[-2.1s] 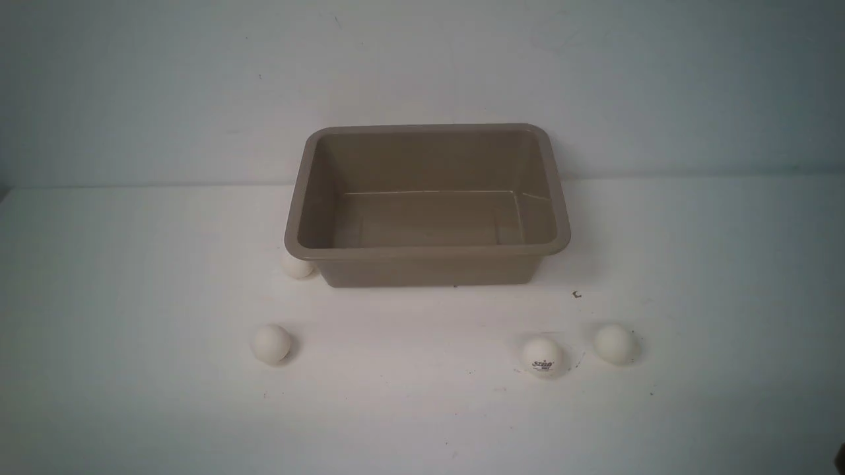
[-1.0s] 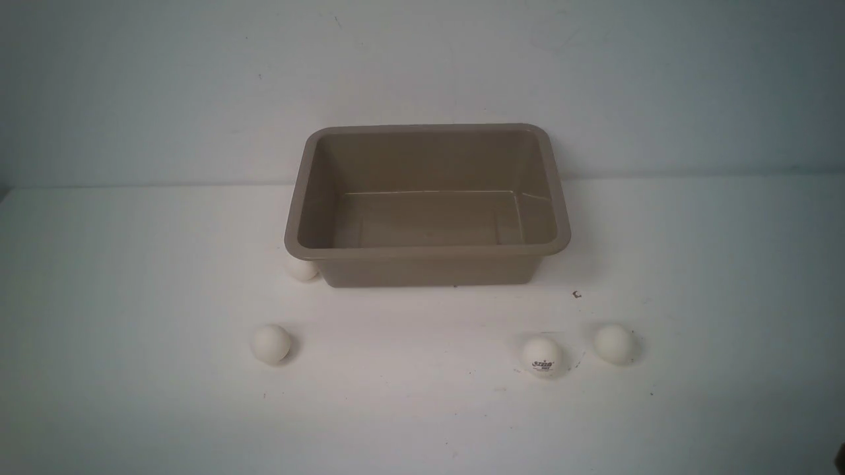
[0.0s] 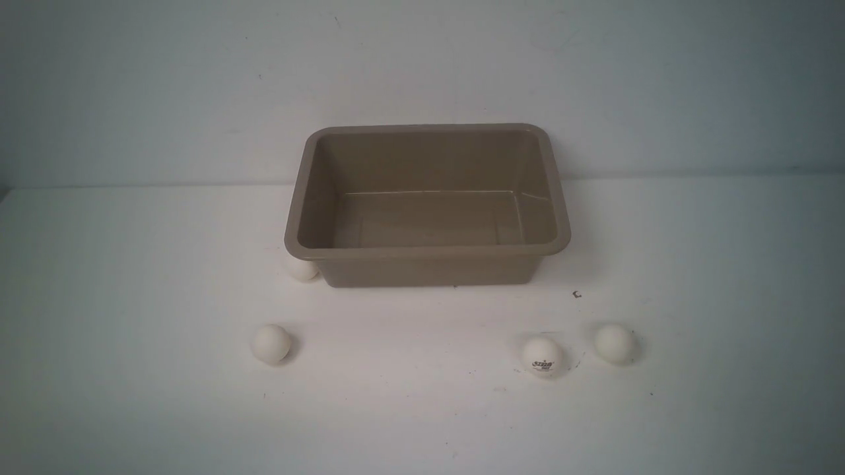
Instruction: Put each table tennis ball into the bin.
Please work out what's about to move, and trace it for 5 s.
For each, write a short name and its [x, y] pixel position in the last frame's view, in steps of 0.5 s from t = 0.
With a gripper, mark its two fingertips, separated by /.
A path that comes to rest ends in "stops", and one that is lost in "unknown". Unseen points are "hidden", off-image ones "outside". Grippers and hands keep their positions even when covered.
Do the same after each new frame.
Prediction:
robot's right gripper: outside outside outside outside [813, 311]/outside [755, 317]/[772, 311] [676, 277]/[703, 270] [618, 330]/[644, 324] [609, 316]/[639, 303] [614, 335]/[645, 323] [604, 346]/[636, 335]

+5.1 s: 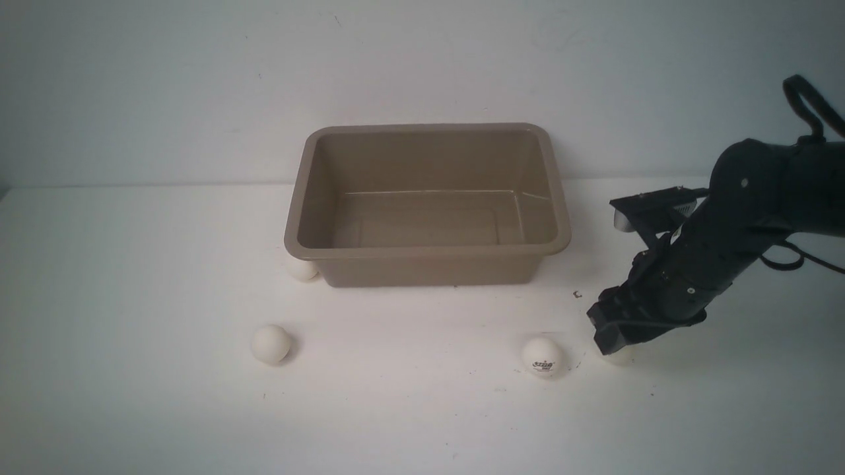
white table tennis ball: [614, 343] [614, 343] [614, 343] [609, 291] [558, 198] [489, 191] [479, 214] [473, 212] [468, 204] [458, 209] [452, 220]
robot's right gripper: [603, 347]/[635, 336] [601, 342]/[633, 332] [600, 352]/[630, 342] [613, 355]/[641, 342] [524, 178]/[553, 165] [470, 188]/[496, 176] [471, 196]/[505, 180] [498, 128]/[539, 112] [561, 324]/[600, 305] [531, 349]/[567, 327] [532, 361]/[567, 339]

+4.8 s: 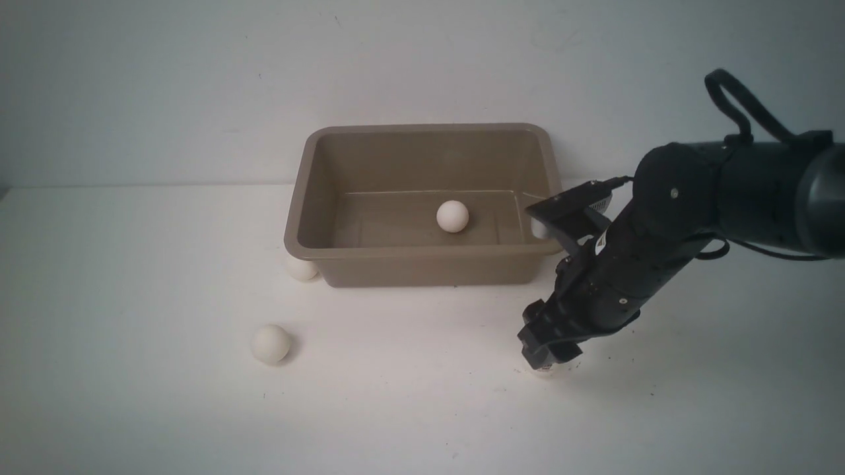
white table tennis ball: [453, 216] [450, 226] [448, 235] [442, 243] [433, 245] stops
white table tennis ball with logo: [543, 356] [543, 356] [543, 356] [543, 360] [543, 360] [513, 269] [465, 168] [459, 172] hidden [463, 257] [463, 257]
robot's left gripper: outside outside outside outside outside outside outside outside outside [27, 473]/[95, 473] outside
robot's right gripper: [534, 358]/[569, 336] [528, 361]/[563, 339] [517, 358]/[551, 337] [526, 365]/[555, 346] [528, 367]/[554, 350] [509, 348]/[534, 326] [454, 170]/[481, 149] [453, 186]/[478, 163] [450, 181]/[484, 155] [508, 85]/[512, 82] [642, 169]/[647, 165]

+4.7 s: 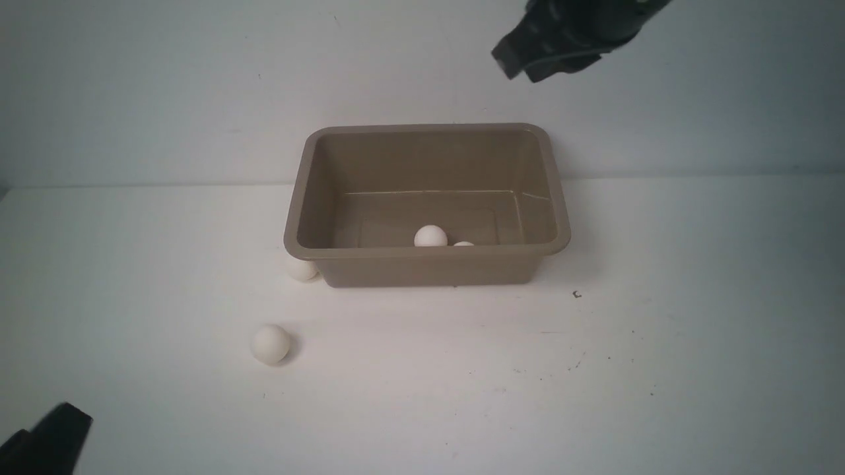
robot's left gripper: [39, 441]/[76, 421] outside outside outside/[32, 390] outside outside/[9, 306] outside outside [32, 234]/[32, 234] [162, 200]/[162, 200] [95, 326]/[96, 326]
robot's right gripper: [535, 67]/[540, 64] [731, 344]/[735, 340] outside outside outside outside outside outside outside outside outside

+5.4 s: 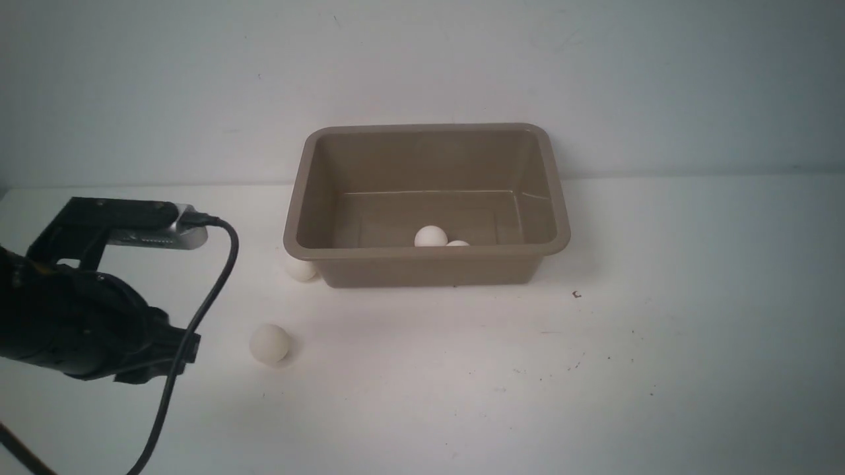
white table tennis ball: [272, 344] [272, 344] [272, 344] [272, 344] [272, 344] hidden hidden hidden hidden [364, 195] [384, 228]
robot's left gripper: [159, 360]/[180, 363] [211, 325]/[254, 331] [251, 297]/[290, 307] [236, 314]/[275, 329] [241, 337]/[279, 351] [251, 330]/[289, 342] [260, 346]/[288, 354] [233, 293]/[263, 307] [329, 180]/[357, 194] [351, 178]/[382, 193] [296, 169]/[333, 189]

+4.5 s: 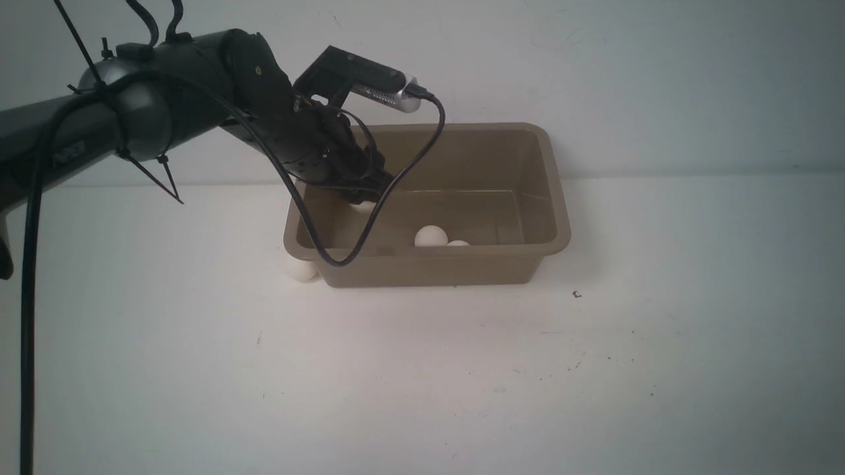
white table tennis ball: [432, 241] [432, 241] [432, 241] [432, 241] [442, 241] [456, 242] [470, 242] [476, 243] [469, 244] stops
white table tennis ball with logo: [458, 256] [458, 256] [458, 256] [458, 256] [473, 256] [486, 256] [499, 257] [505, 257] [501, 257] stops
white table tennis ball: [364, 195] [384, 228] [404, 260] [399, 257] [404, 261] [422, 261] [441, 261] [448, 261] [441, 262] stops
brown plastic bin: [428, 205] [428, 205] [428, 205] [428, 205] [450, 206] [459, 207] [468, 208] stops
robot's left gripper: [351, 178]/[382, 193] [296, 169]/[333, 189] [170, 173]/[210, 184] [237, 238]/[272, 245] [273, 229]/[305, 238] [289, 246]/[321, 259] [284, 253]/[315, 266] [295, 263]/[319, 272] [213, 236]/[242, 242] [358, 185]/[385, 198] [370, 215]/[396, 229]

